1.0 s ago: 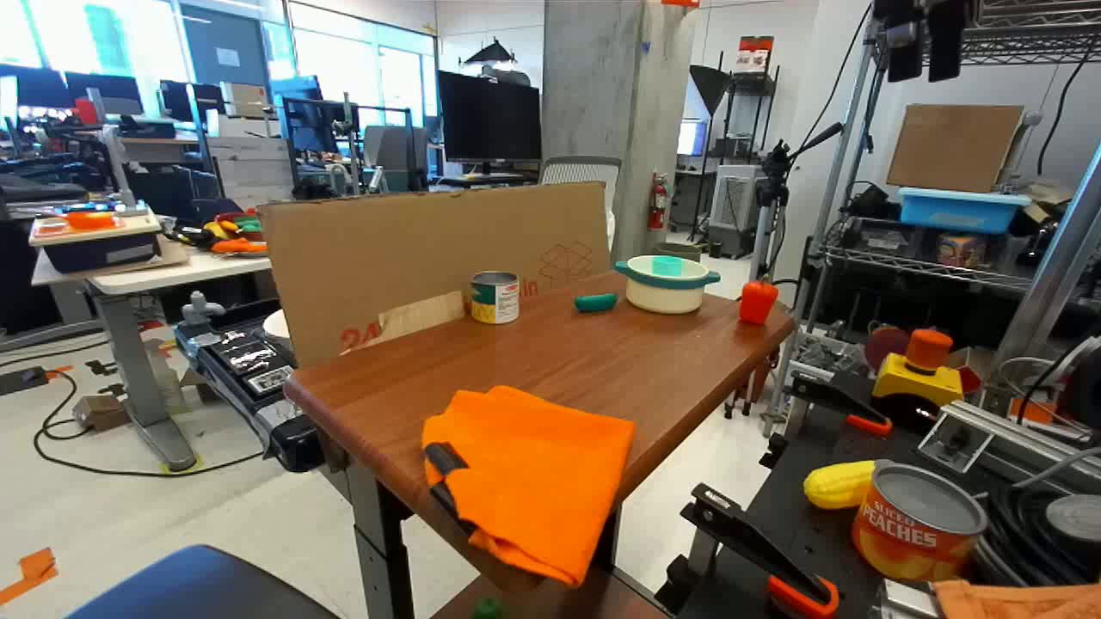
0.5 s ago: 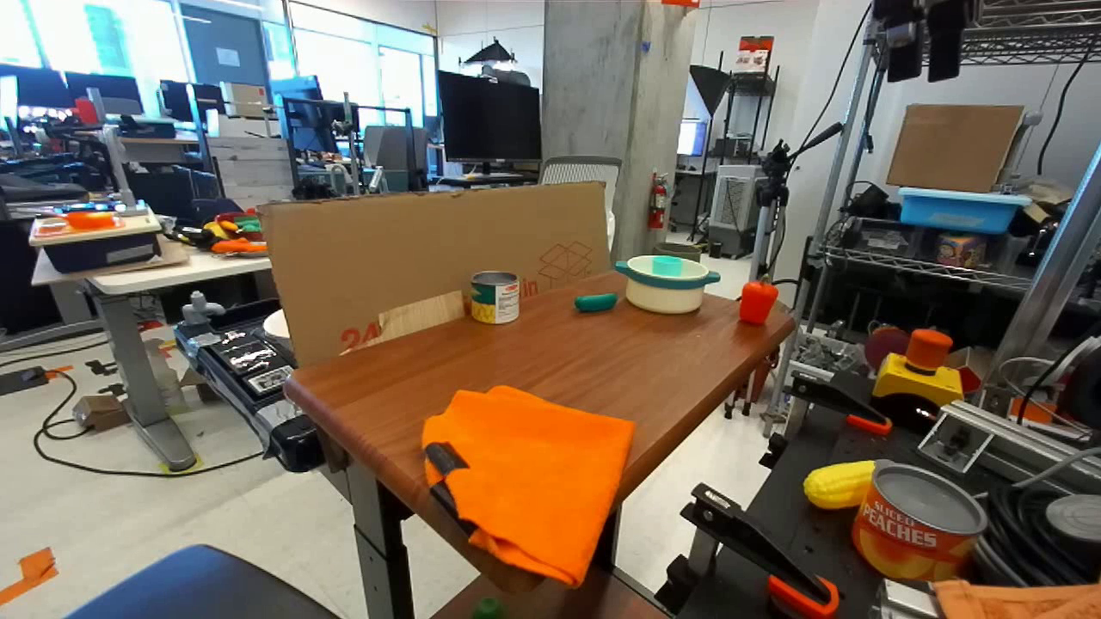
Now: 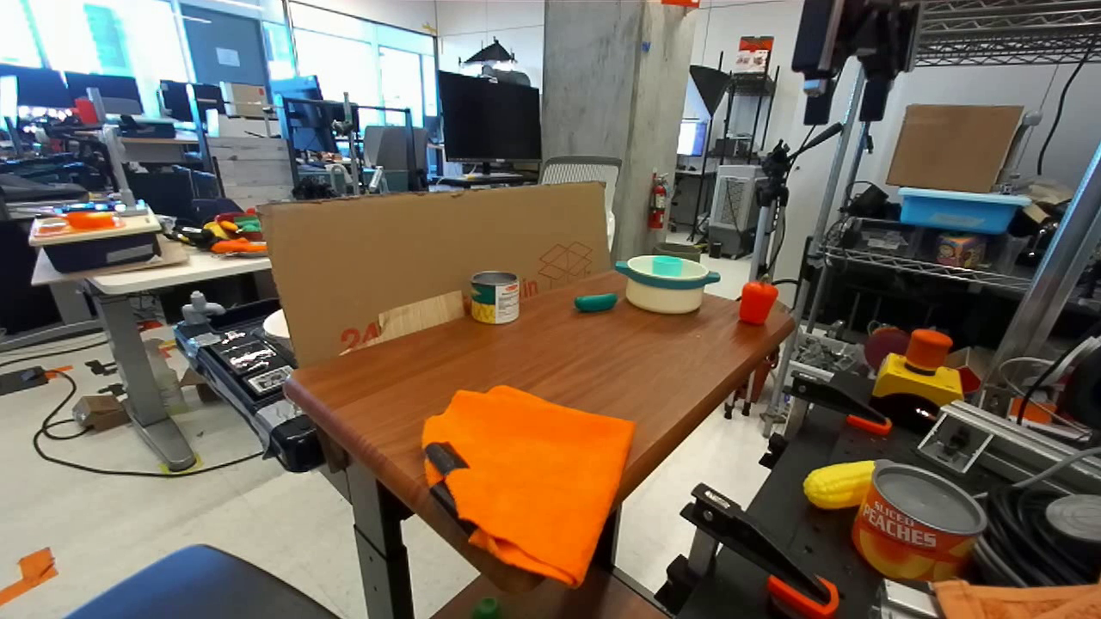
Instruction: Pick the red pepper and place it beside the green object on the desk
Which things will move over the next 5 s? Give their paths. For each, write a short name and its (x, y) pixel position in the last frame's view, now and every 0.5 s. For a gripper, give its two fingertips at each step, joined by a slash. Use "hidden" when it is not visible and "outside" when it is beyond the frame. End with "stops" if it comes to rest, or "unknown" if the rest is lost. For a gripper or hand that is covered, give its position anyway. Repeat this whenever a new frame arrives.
red toy bell pepper: (757, 303) (757, 303) (757, 303) (757, 303) (757, 303) (763, 298) (735, 287) (675, 277) (619, 275) (585, 294) (588, 299)
gripper: (871, 121)/(821, 125) (802, 201)/(750, 210) (790, 237)/(742, 253) (775, 267)/(732, 287) (774, 284)/(737, 308) (782, 305)/(762, 320) (756, 295)/(739, 309) (693, 284)/(677, 301) (635, 281)/(619, 299) (598, 298)/(583, 316) (600, 300)/(591, 317)

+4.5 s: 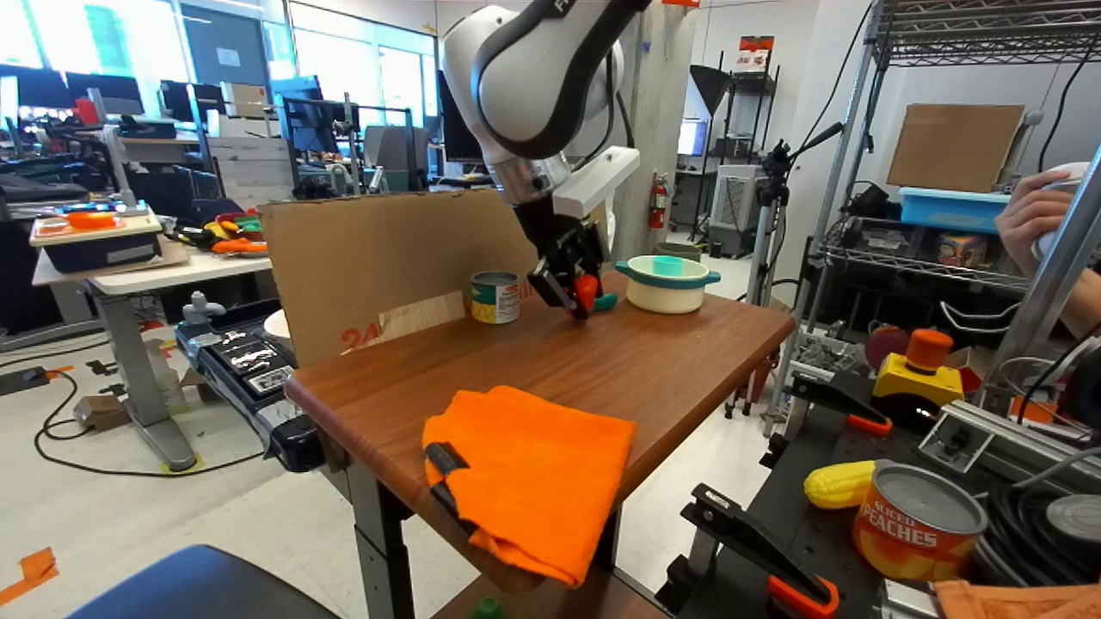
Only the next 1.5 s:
gripper: (597, 299)/(583, 317) (601, 300)/(592, 317) (617, 290)/(610, 319) (644, 261)/(629, 293)

